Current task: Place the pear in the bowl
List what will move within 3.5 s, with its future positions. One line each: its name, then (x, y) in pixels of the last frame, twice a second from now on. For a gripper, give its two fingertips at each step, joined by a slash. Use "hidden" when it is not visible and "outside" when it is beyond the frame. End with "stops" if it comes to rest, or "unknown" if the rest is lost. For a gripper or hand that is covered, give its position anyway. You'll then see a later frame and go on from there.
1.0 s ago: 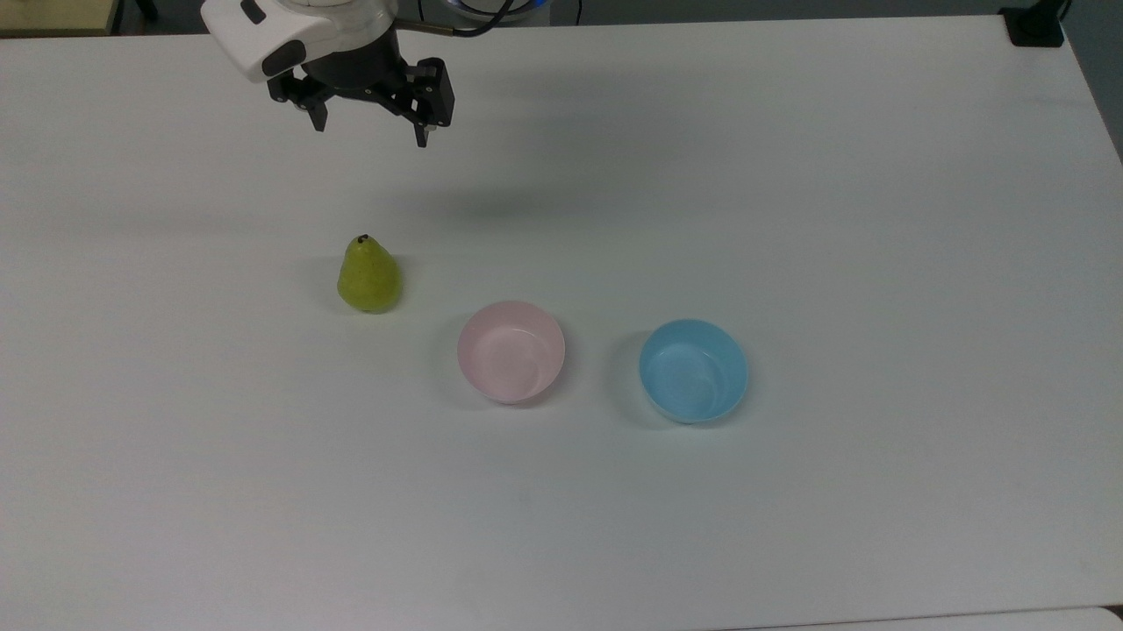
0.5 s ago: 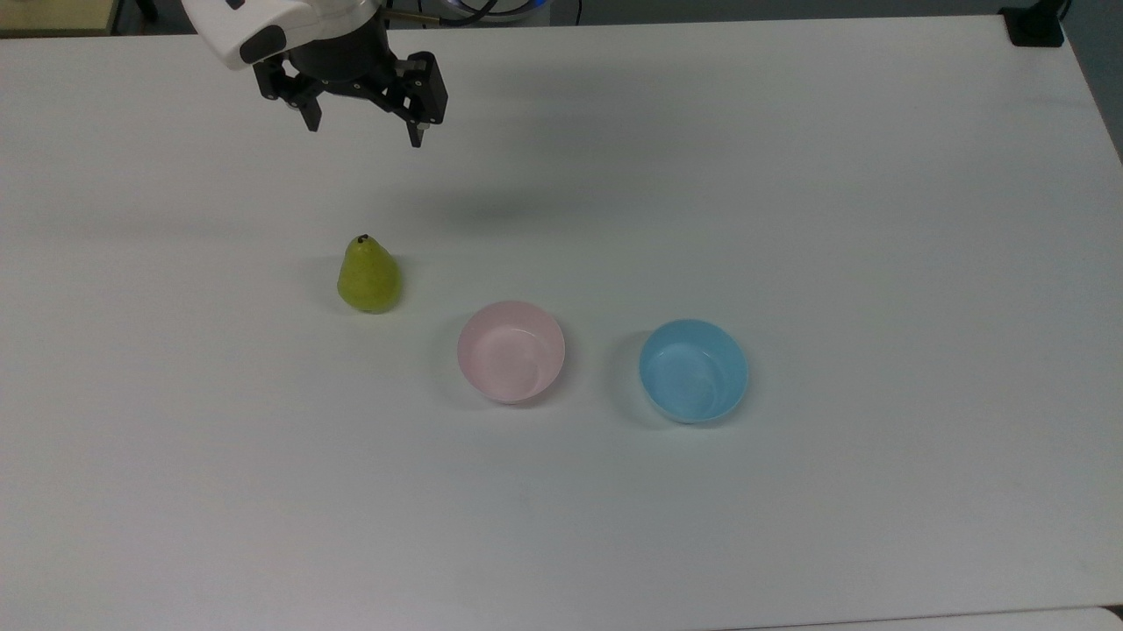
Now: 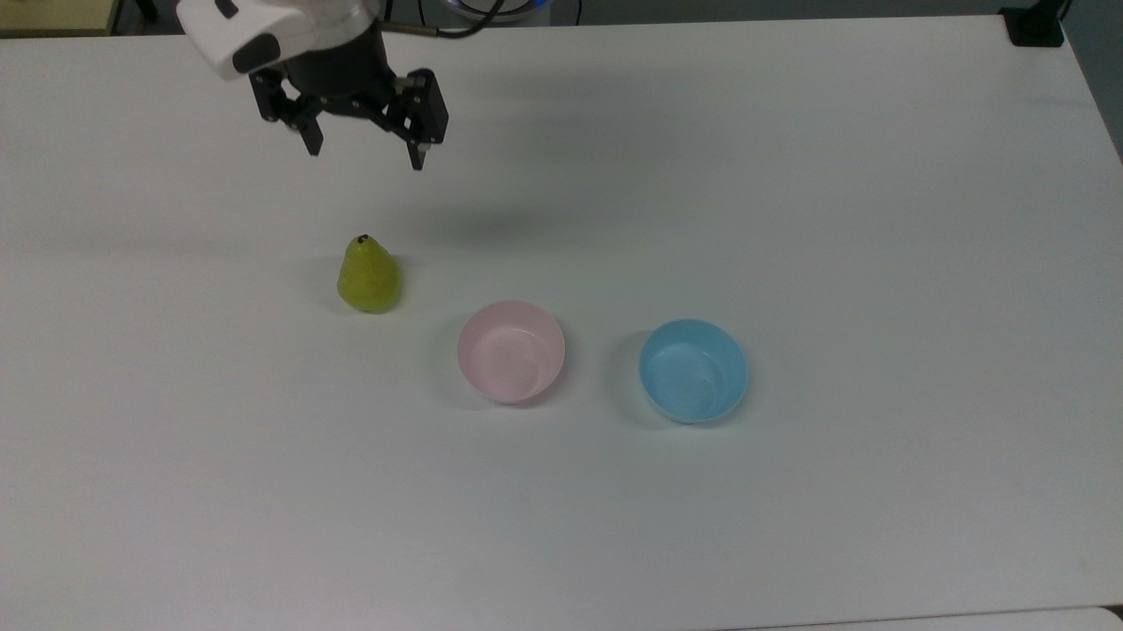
green pear: (368, 275) (368, 275) (368, 275) (365, 276) (363, 270) (419, 287) (502, 339) (498, 355)
gripper: (323, 148)/(414, 160) (335, 204)/(422, 201) (319, 254)/(398, 248) (333, 284)/(400, 278) (330, 279)/(389, 274) (385, 288)/(448, 290) (475, 341)/(534, 344) (455, 339)/(536, 344)

